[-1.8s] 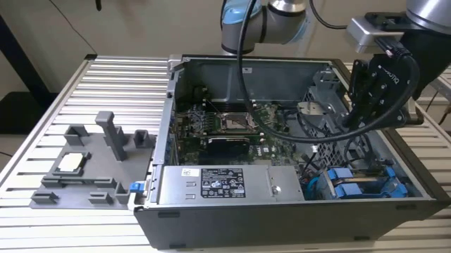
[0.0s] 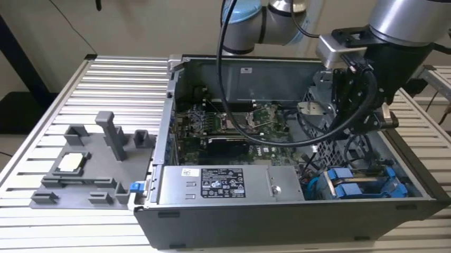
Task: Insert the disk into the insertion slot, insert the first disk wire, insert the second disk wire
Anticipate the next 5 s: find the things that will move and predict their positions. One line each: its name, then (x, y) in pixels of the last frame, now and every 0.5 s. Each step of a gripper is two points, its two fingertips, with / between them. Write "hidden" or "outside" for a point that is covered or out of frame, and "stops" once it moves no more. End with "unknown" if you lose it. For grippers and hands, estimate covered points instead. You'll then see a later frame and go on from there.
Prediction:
black disk cable: (312, 128) (312, 128) (312, 128) (312, 128) (312, 128) (313, 127) (314, 126) (316, 128) (319, 130) (323, 132) (328, 135)
gripper: (336, 129)/(341, 137) (335, 130)/(340, 138) (333, 131)/(338, 138) (333, 131)/(337, 138) (333, 131)/(337, 138) (334, 133)/(336, 136) (334, 133)/(336, 136) (335, 134)/(337, 137) (340, 141)/(342, 144) (346, 150)/(348, 154) (351, 154)/(353, 157)

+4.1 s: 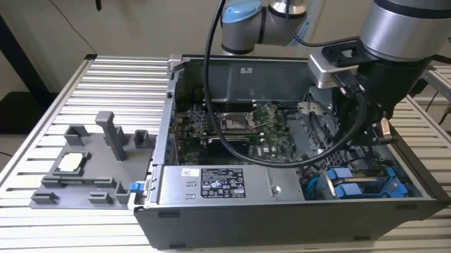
black disk cable: (319, 130) (324, 133) (329, 136) (333, 136) (334, 136) (336, 137) (339, 137) (341, 138) stops
gripper: (341, 143)/(343, 146) (347, 152)/(349, 155) (352, 154)/(354, 157) (357, 154)/(359, 157) (359, 154)/(361, 158) (359, 156)/(361, 159) (362, 160)/(364, 163) (365, 163)/(367, 166) stops

